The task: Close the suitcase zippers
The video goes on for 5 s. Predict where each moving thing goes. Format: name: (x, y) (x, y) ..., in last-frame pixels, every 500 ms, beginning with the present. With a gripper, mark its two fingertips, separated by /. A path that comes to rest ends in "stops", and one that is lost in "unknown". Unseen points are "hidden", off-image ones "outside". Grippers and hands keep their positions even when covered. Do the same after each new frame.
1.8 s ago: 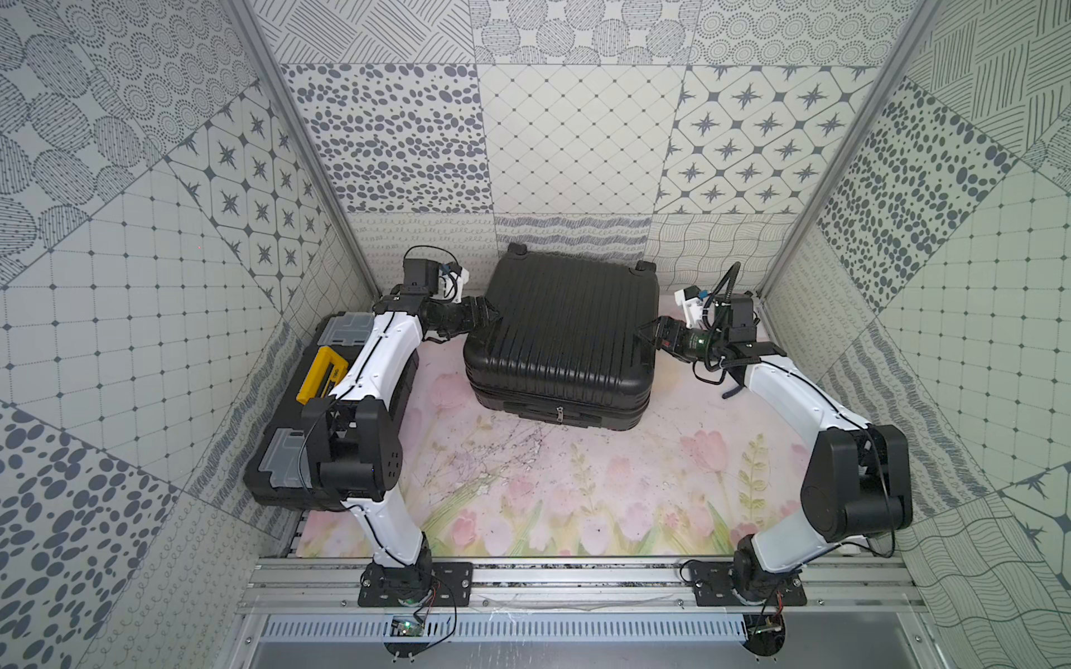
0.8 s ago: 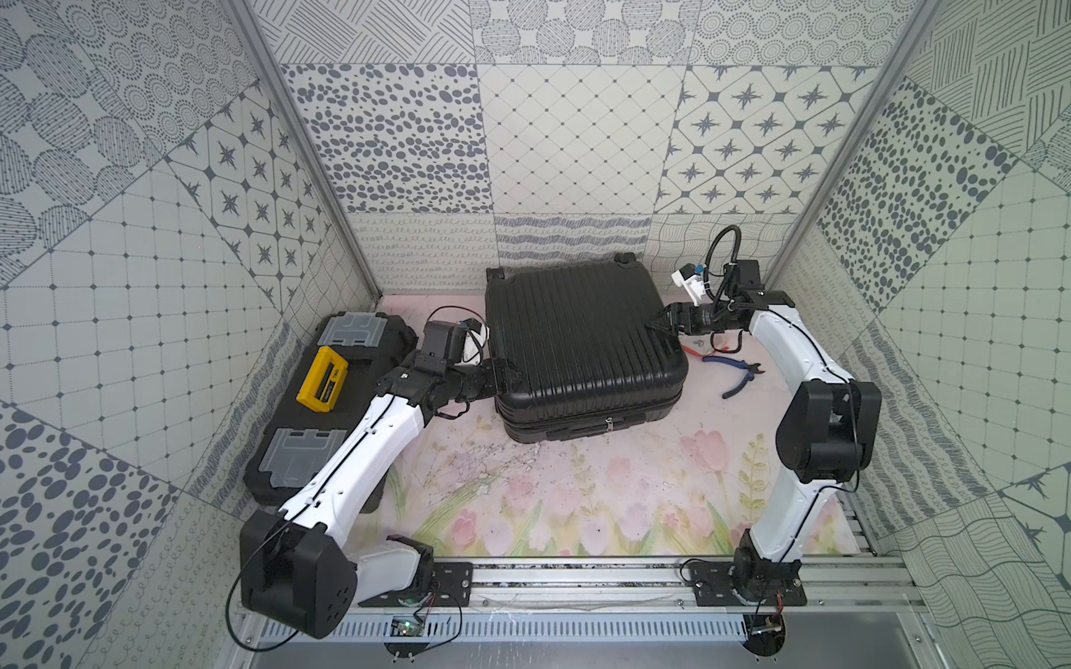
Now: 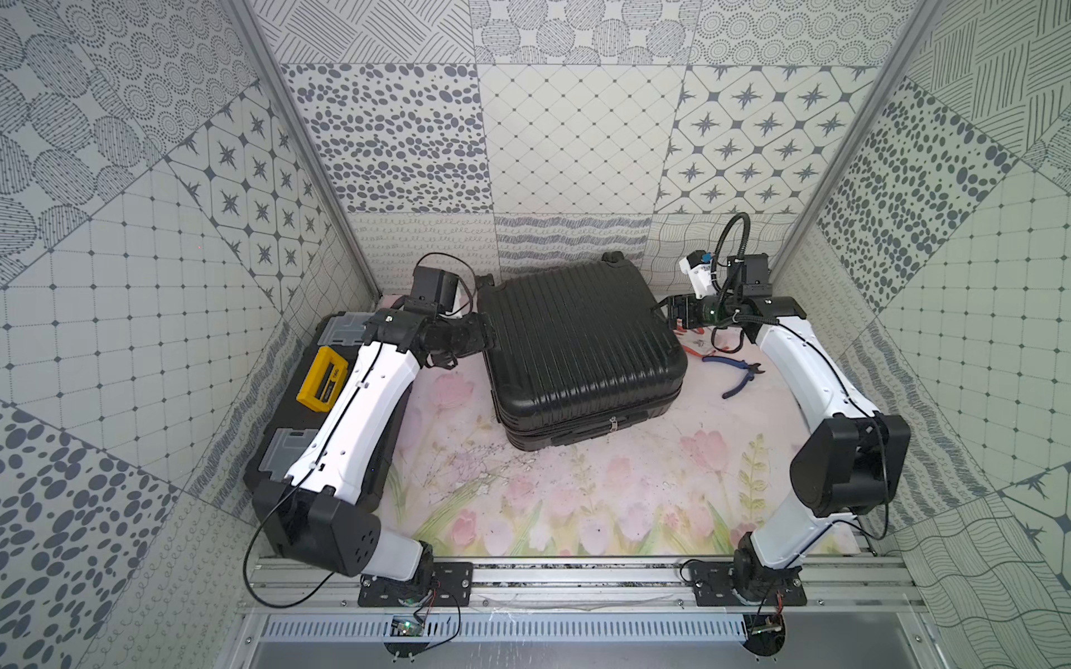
black hard-shell suitcase: (579, 351) (579, 351) (579, 351) (579, 351) (577, 355) (579, 371) (591, 371) (587, 364) stops
robot's left gripper: (462, 347)/(494, 336) (459, 297)/(487, 283) (471, 286)/(496, 273) (479, 285)/(495, 278) (479, 289)/(492, 282) (468, 322)/(481, 313) (469, 362)/(481, 348) (476, 390)/(489, 369) (458, 391)/(491, 370) (450, 355)/(483, 378) (464, 364)/(470, 403)
robot's right gripper: (650, 311)/(678, 308) (642, 347)/(673, 342) (648, 375)/(682, 373) (656, 388)/(690, 392) (638, 382)/(667, 393) (646, 378)/(675, 395) (665, 349)/(688, 363) (656, 318)/(677, 327) (675, 321)/(702, 329) (675, 352)/(700, 349) (673, 373)/(699, 367)

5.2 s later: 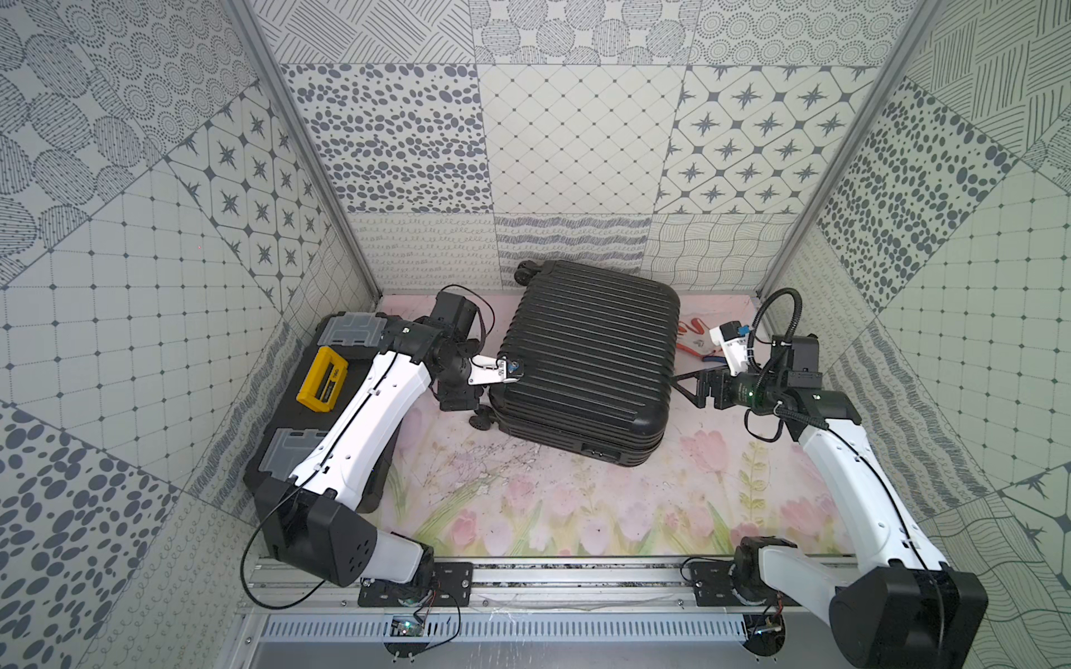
black hard-shell suitcase: (586, 361) (586, 361) (586, 361) (586, 361) (578, 355) (571, 348) (567, 349) stops
robot's right gripper: (672, 380)/(697, 376) (673, 384)/(698, 379) (673, 385)/(698, 381) (684, 401)/(707, 401) (680, 371)/(694, 371) (663, 352)/(671, 353) (650, 336)/(655, 341) (650, 342)/(651, 345) stops

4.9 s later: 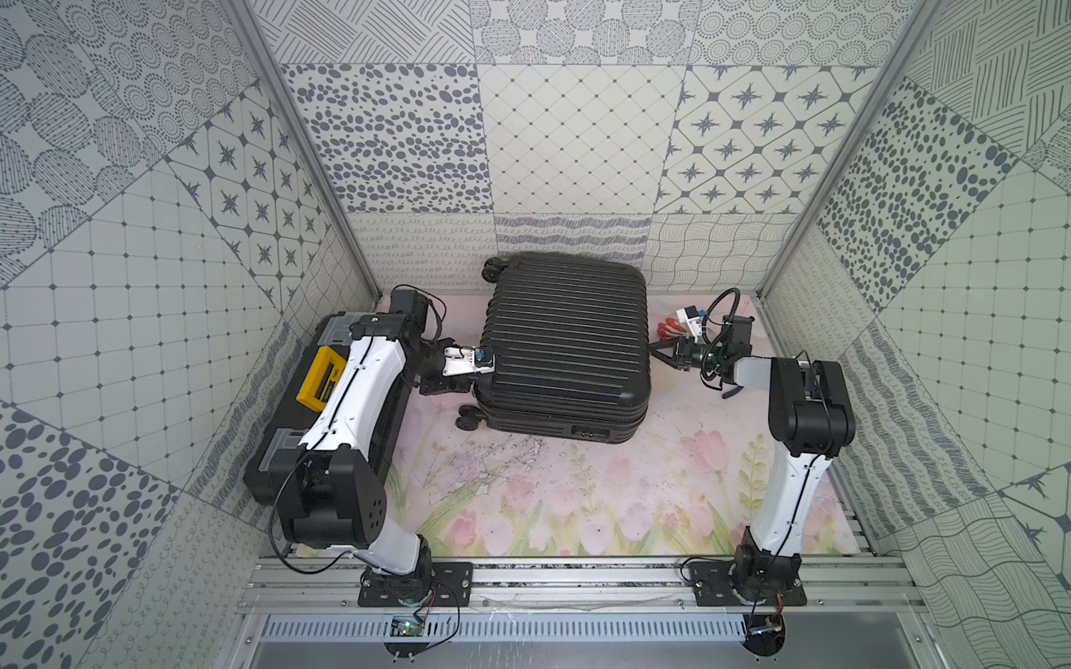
robot's left gripper: (467, 370)/(467, 388) (468, 370)/(467, 389) (468, 371)/(468, 389) (468, 371)/(470, 389) (474, 373)/(479, 391) (483, 380)/(492, 396) (499, 392)/(509, 406) (522, 403)/(532, 414) (527, 400)/(537, 410) (507, 385)/(528, 410) (446, 378)/(485, 391)
robot's right gripper: (648, 347)/(648, 350) (648, 350)/(648, 351) (648, 353)/(648, 353) (652, 373)/(653, 374) (644, 411)/(645, 411) (620, 415)/(621, 415) (575, 433)/(576, 432) (531, 442)/(532, 441) (516, 433)/(523, 427) (571, 434)/(592, 409) (675, 371)/(713, 367)

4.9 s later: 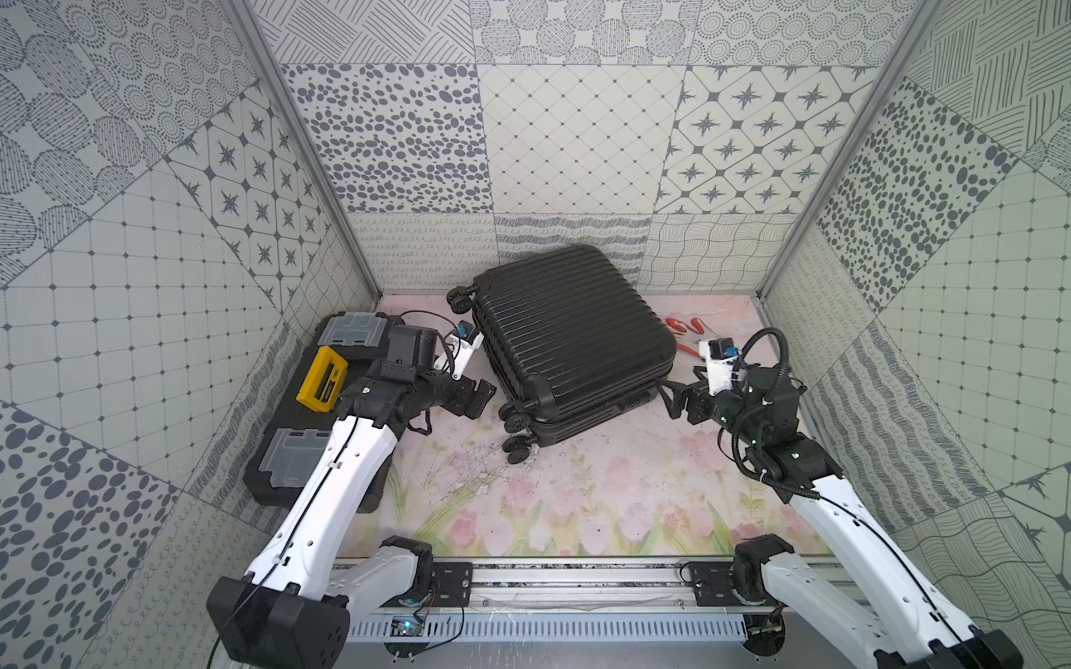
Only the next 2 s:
robot's left gripper: (457, 371)/(493, 390) (428, 405)/(469, 408) (426, 398)/(466, 398) (416, 393)/(457, 388) (417, 396)/(456, 393)
robot's right gripper: (657, 381)/(693, 370) (700, 392)/(741, 400) (695, 382)/(734, 388) (689, 378)/(727, 382) (688, 376)/(726, 379)

